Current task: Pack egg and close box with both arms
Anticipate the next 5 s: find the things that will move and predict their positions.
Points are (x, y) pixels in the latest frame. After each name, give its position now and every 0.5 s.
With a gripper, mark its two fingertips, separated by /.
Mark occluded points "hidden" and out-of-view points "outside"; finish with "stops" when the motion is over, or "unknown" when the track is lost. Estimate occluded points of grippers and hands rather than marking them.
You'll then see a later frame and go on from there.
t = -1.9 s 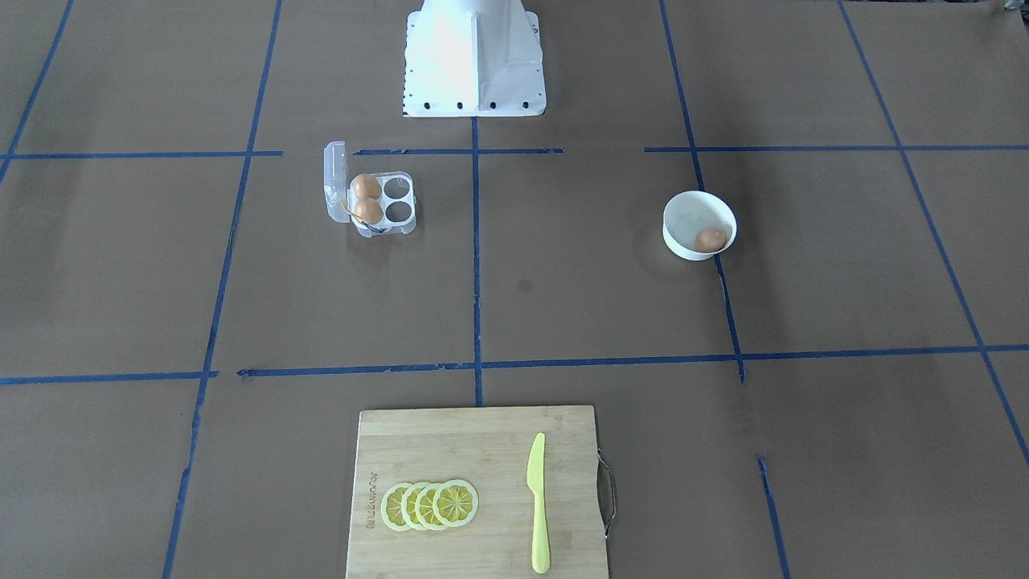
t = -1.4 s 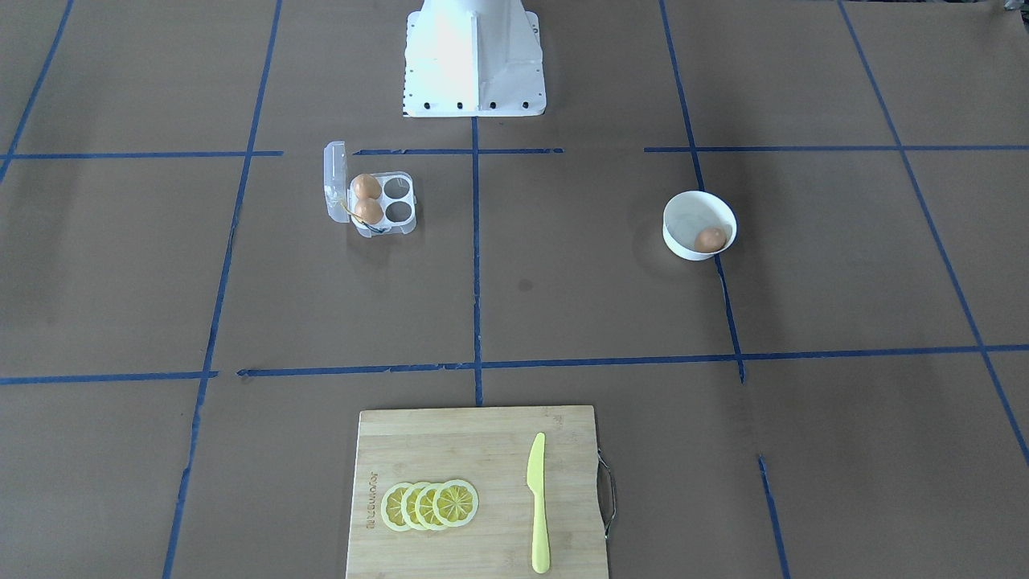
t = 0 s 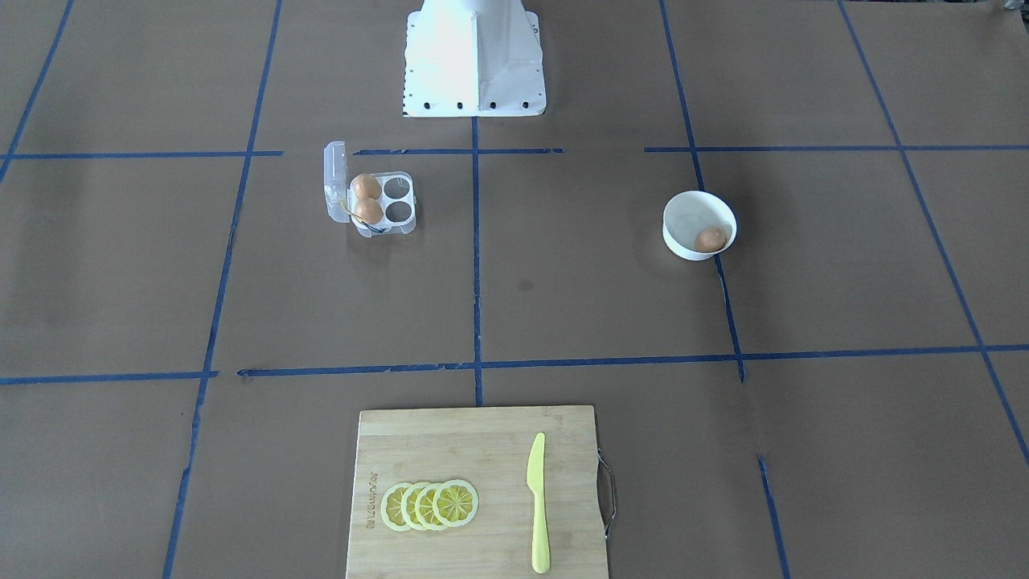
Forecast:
robot's left gripper: outside outside/(983, 220) (899, 233)/(842, 197) (793, 224)/(743, 199) (742, 226)/(711, 210) (720, 232)/(690, 217) (718, 235)/(688, 220) (720, 238)/(687, 222) (715, 248)/(681, 231) (712, 252)/(677, 235) (706, 253)/(675, 237)

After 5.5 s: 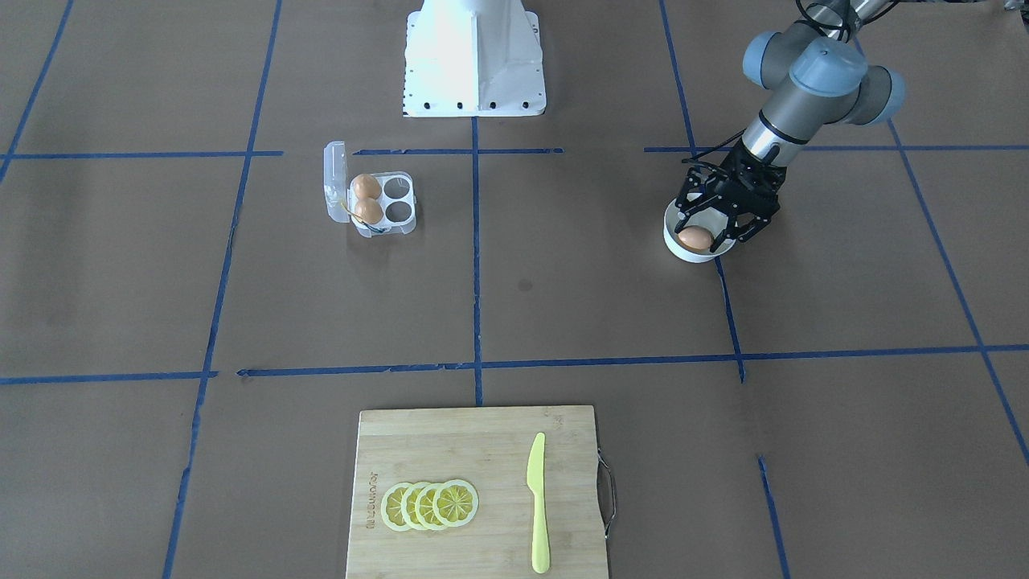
brown egg: (695, 238) (675, 225) (646, 212) (524, 203) (421, 195) (404, 189) (387, 182) (379, 174) (385, 178) (391, 181) (394, 183)
robot's left gripper: (710, 249)/(679, 232) (720, 231)/(688, 211) (666, 227)/(638, 204) (526, 217)/(500, 194) (433, 206)/(405, 184) (414, 202)/(387, 181) (400, 192)/(373, 172) (395, 184)/(365, 161) (397, 185)/(364, 159) (409, 183)/(368, 147) (430, 191)/(390, 153)

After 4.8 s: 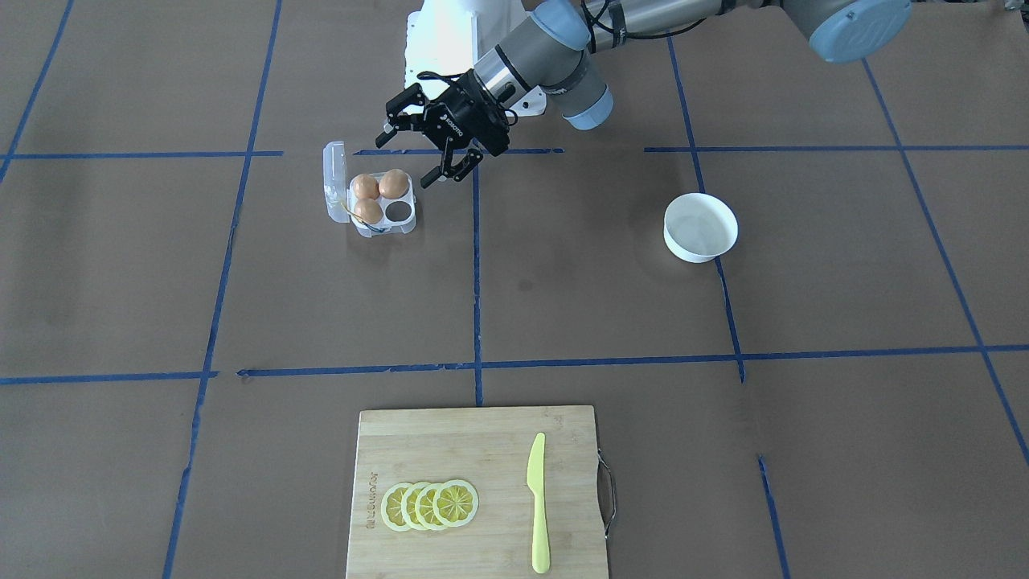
robot's left gripper: (420, 185)/(379, 147) (462, 210)/(421, 174) (560, 247)/(509, 214) (779, 275)/(709, 250) (1007, 263)/(935, 247) outside outside outside stops
robot's right gripper: outside outside outside outside outside outside (83, 212)/(57, 220) (191, 205)/(191, 205) (320, 194)/(320, 194) (380, 195)/(380, 195) (356, 197)/(346, 198)

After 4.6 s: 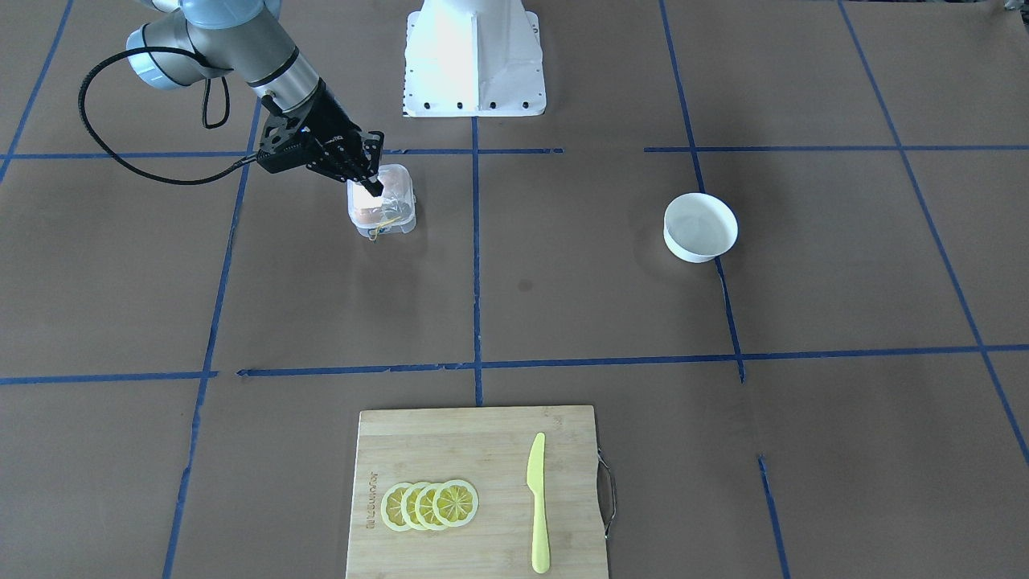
robot's right gripper: (381, 194)/(381, 194) (345, 201)/(319, 204) (222, 232)/(153, 239) (10, 217)/outside outside outside outside outside stops

